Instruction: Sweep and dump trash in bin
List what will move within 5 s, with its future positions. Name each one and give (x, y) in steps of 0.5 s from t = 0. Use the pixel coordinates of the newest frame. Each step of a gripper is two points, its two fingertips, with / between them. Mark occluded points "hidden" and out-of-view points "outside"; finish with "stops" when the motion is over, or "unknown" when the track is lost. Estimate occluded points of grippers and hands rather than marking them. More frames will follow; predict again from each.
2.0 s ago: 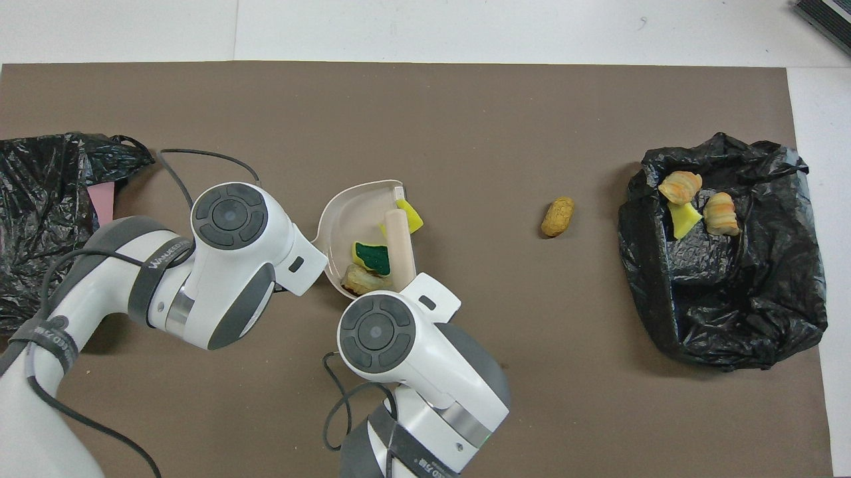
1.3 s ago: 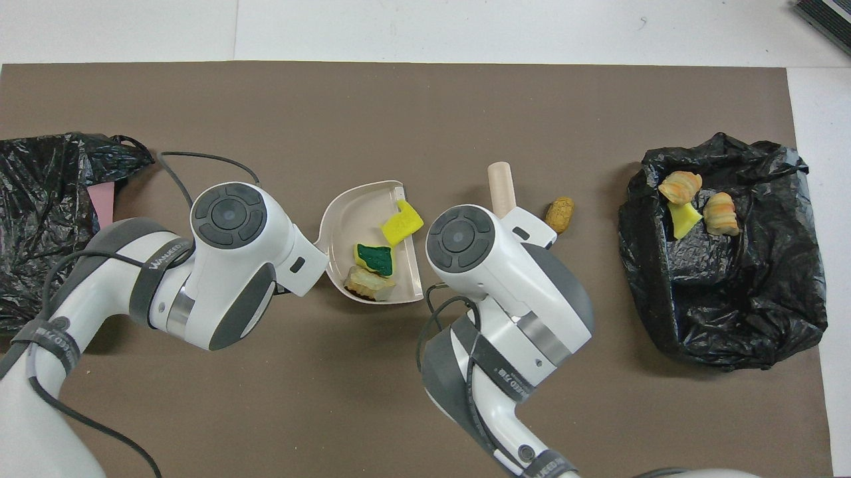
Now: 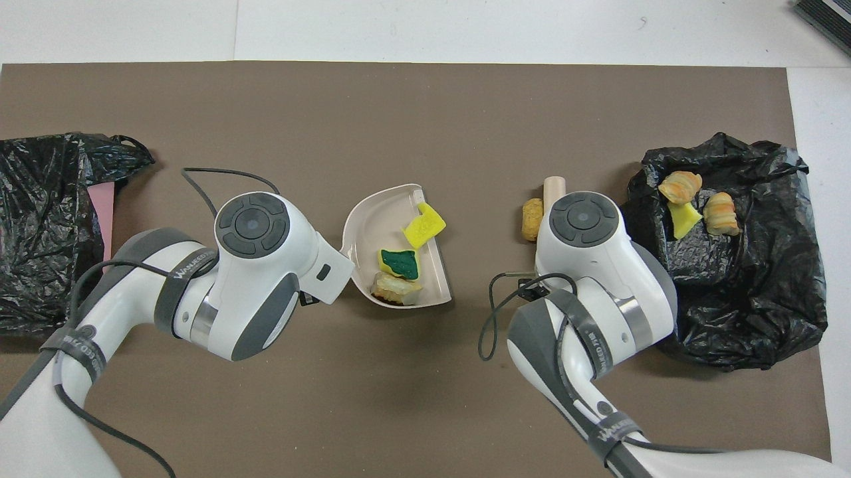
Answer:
beige dustpan: (386, 251) (392, 255) (390, 247) (371, 235) (329, 216) (234, 206) (121, 223) (46, 242) (3, 252) (0, 232) hidden
beige hand brush: (555, 252) (472, 273) (441, 273) (447, 279) (451, 311) (440, 356) (427, 386) (425, 397) stops
yellow sponge piece: (424, 226) (415, 230) (383, 215) (364, 207) (325, 185) (237, 170) (133, 182) (57, 201) (7, 211) (6, 190) (19, 190)
green and yellow sponge piece: (398, 264) (401, 270) (378, 251) (360, 241) (317, 221) (222, 207) (112, 221) hidden hidden hidden hidden
pale bread chunk: (395, 288) (405, 295) (401, 284) (384, 275) (337, 257) (235, 249) (120, 266) (44, 288) (3, 300) (23, 267) (17, 263)
golden brown nugget: (533, 219) (446, 233) (410, 230) (394, 220) (354, 203) (263, 194) (157, 210) (77, 229) (28, 240) (62, 232) (62, 232)
robot's left gripper: (313, 275)/(310, 259) (323, 283)/(319, 267) (317, 270)/(313, 254) (273, 246)/(271, 230) (208, 218)/(208, 201) (135, 209)/(136, 191) (15, 223)/(19, 205) outside outside outside outside
robot's right gripper: (561, 303)/(547, 302) (474, 329)/(460, 329) (452, 329)/(437, 330) (470, 354)/(454, 355) (466, 400)/(450, 401) (455, 432)/(439, 433) (434, 451)/(419, 451) (438, 464)/(423, 464) (437, 464)/(422, 464) (434, 465)/(420, 466) (438, 463)/(411, 464)

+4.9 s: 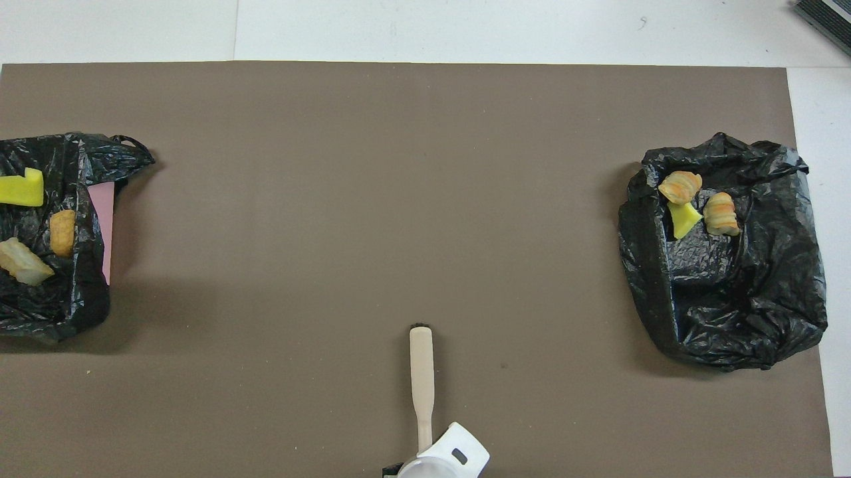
beige dustpan: hidden (7, 215) (32, 209) (120, 197) (254, 183) (326, 171) (365, 187) (410, 207) stops
green and yellow sponge piece: hidden (57, 211) (109, 205) (168, 198) hidden hidden (177, 186) (177, 186) hidden (177, 186) (177, 186)
robot's left gripper: outside outside outside (55, 249)/(43, 232) (204, 244)/(188, 233) (333, 243)/(317, 238) (404, 265)/(387, 263) (366, 226)/(315, 228) (248, 178)/(194, 183) (158, 179)/(98, 183) (102, 208)/(30, 215)
robot's right gripper: (438, 464)/(413, 465) (437, 441)/(399, 440) (528, 380)/(467, 372) (651, 294)/(579, 286) (718, 242)/(641, 237) (747, 235)/(670, 230) (768, 239)/(693, 237) (758, 248)/(684, 247) (772, 245)/(695, 243) (787, 247)/(707, 245) (785, 246)/(704, 244)

